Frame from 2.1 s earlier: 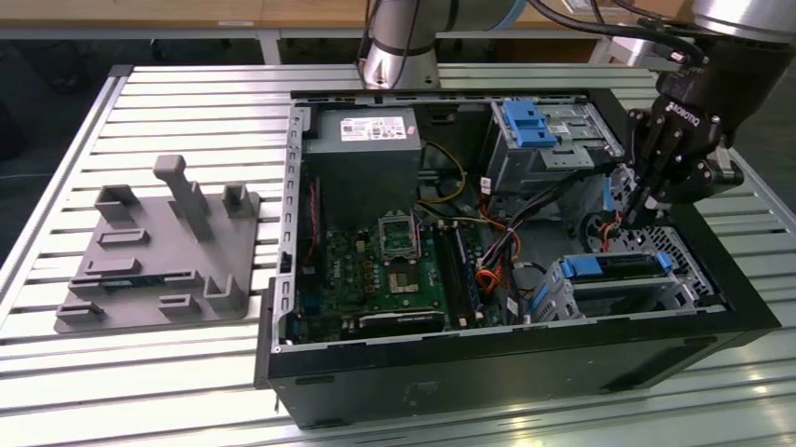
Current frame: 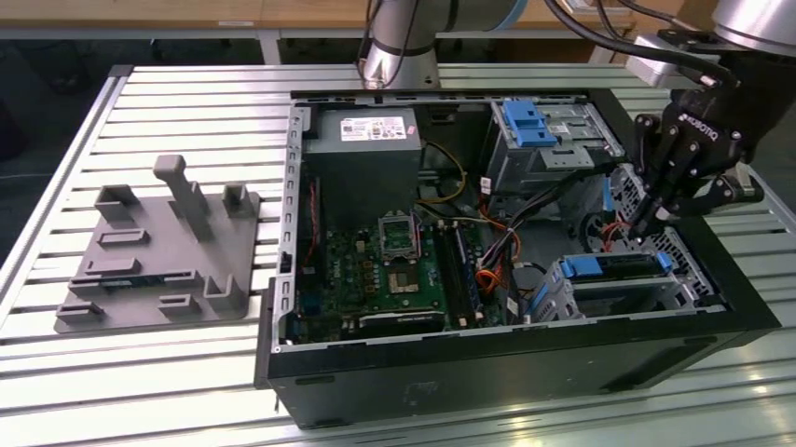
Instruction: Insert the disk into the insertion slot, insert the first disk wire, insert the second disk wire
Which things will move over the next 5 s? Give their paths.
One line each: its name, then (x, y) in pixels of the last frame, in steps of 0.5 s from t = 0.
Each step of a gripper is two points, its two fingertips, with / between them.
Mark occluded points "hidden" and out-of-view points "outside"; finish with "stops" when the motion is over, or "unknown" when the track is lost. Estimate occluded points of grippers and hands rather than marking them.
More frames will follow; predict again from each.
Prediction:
gripper: (642, 230)/(646, 234) (645, 236)/(649, 241) (647, 242)/(651, 247) (647, 245)/(651, 250) (647, 245)/(651, 250) (646, 246)/(650, 251) stops

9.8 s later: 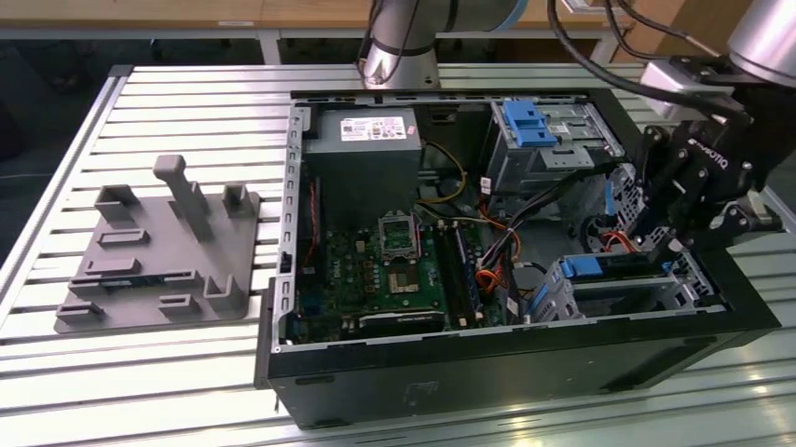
gripper: (639, 250)/(648, 263) (651, 225)/(670, 250) (656, 218)/(676, 243) (656, 217)/(676, 242) (656, 217)/(676, 242) (655, 217)/(676, 242) (655, 216)/(675, 241) (655, 216)/(675, 241) (655, 215)/(675, 241) (652, 212)/(672, 236) (642, 196)/(661, 219)

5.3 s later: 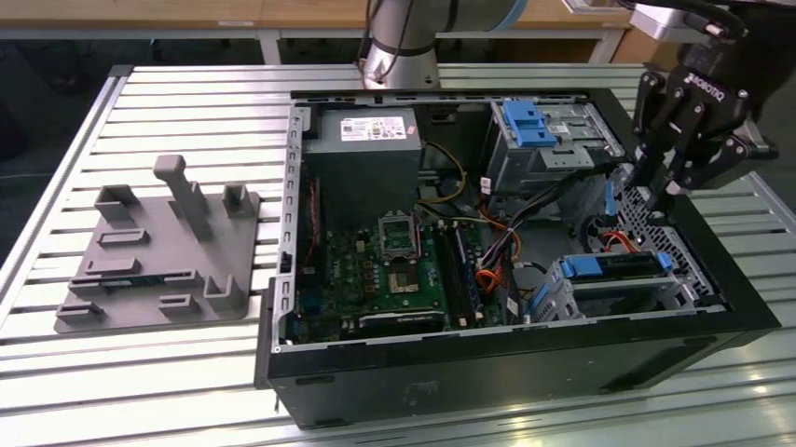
gripper: (637, 189)/(655, 210) (628, 176)/(646, 196) (628, 177)/(646, 194) (627, 177)/(647, 192) (619, 176)/(639, 189) (604, 176)/(624, 187) (601, 180)/(620, 191) (599, 186)/(618, 197) (599, 192)/(619, 204) stops

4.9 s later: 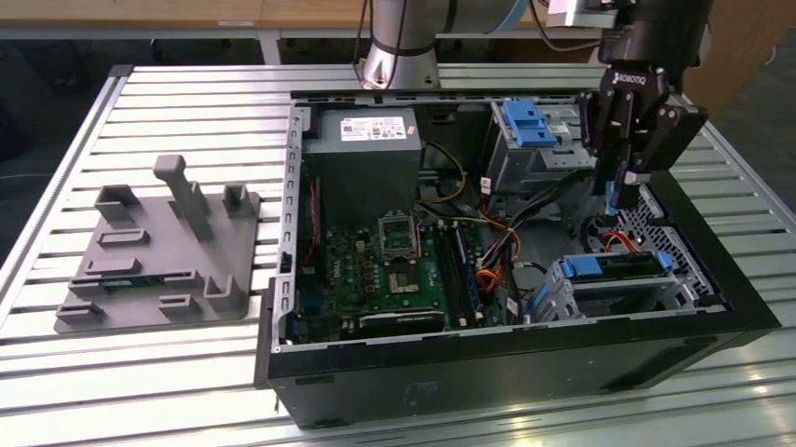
gripper: (600, 198)/(620, 209) (598, 201)/(619, 212) (598, 207)/(619, 219) (600, 213)/(621, 226) stops

